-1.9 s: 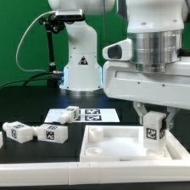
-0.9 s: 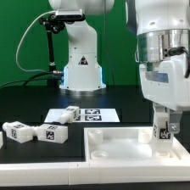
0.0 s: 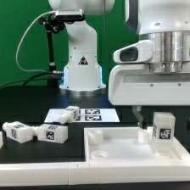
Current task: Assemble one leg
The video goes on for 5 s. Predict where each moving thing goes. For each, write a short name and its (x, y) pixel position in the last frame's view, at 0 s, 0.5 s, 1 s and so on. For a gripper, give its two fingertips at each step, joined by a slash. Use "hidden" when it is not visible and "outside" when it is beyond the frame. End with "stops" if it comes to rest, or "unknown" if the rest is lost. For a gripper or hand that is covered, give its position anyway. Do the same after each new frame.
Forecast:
gripper: (148, 129)/(185, 129) (157, 129)/(173, 130) (163, 129)/(171, 133) (161, 129)/(170, 135) (146, 128)/(179, 131) (146, 127)/(184, 126) (157, 127)/(172, 128) (159, 126)/(167, 130) (160, 124)/(167, 132) (147, 127)/(175, 134) (148, 129)/(185, 132)

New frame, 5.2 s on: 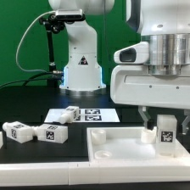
gripper: (154, 129)/(177, 132) (161, 129)/(174, 133) (167, 130)/(169, 135) (159, 128)/(177, 136) (154, 130)/(187, 136) (149, 135)/(178, 137) (156, 135)/(171, 138) (162, 136)/(169, 141) (167, 135)/(169, 141) (158, 132)/(183, 140) (147, 134)/(183, 139)

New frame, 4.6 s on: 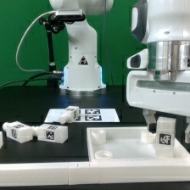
gripper: (157, 133)/(184, 140) (147, 134)/(184, 139) (157, 135)/(171, 138) (160, 134)/(167, 139) (168, 135)/(167, 139) (158, 133)/(182, 139) (148, 134)/(184, 137) (157, 135)/(174, 137) (154, 135)/(163, 139) (157, 133)/(157, 138) (158, 133)/(154, 138)

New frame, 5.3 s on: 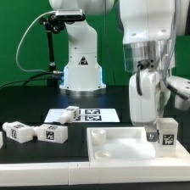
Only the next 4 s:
white table leg with marker tags: (167, 139) (167, 139) (167, 139) (167, 139) (167, 139) (162, 139) (156, 138) (153, 138) (154, 138)
white square tabletop with corner sockets: (134, 146) (134, 147) (134, 147) (134, 147) (134, 147) (131, 145) (126, 144) (124, 144) (124, 145)
gripper: (157, 133)/(154, 139) (159, 115)/(170, 121) (161, 121)/(183, 127) (151, 129)/(186, 131) (146, 133)/(182, 133) (155, 133)/(171, 134) (148, 131)/(164, 134) (147, 131)/(162, 134) (143, 107)/(179, 110)

